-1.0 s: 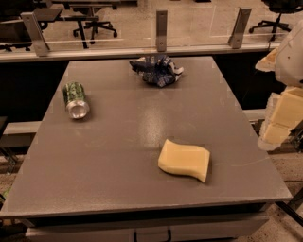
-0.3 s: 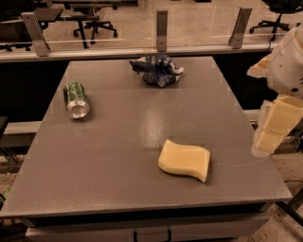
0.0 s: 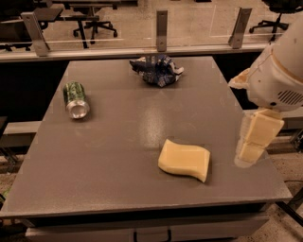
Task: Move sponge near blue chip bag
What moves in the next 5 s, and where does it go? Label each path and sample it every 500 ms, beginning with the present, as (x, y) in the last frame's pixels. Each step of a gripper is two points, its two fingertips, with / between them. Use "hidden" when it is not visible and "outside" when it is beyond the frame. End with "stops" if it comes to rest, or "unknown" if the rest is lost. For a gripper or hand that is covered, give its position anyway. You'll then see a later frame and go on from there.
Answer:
yellow sponge: (185, 160) (185, 160) (185, 160) (185, 160) (185, 160) (186, 163) (189, 148) (192, 123) (191, 101) (190, 92) (188, 89)
robot gripper: (241, 164)/(230, 85) (222, 175)/(208, 99) (208, 189)/(191, 114) (201, 200)/(181, 126) (198, 203)/(179, 131) (191, 187)/(182, 146) (193, 162)/(188, 134) (196, 134)/(191, 112) (195, 111)/(191, 91) (192, 100)/(190, 83) (190, 96)/(188, 80)

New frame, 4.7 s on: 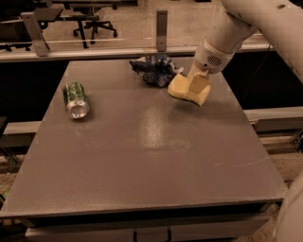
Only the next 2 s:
yellow sponge: (189, 90) (188, 88) (187, 89) (185, 91) (184, 93)
robot gripper: (191, 98)/(189, 81) (190, 95)/(188, 80) (188, 97)/(186, 77) (187, 101)/(184, 73) (185, 104)/(182, 69)

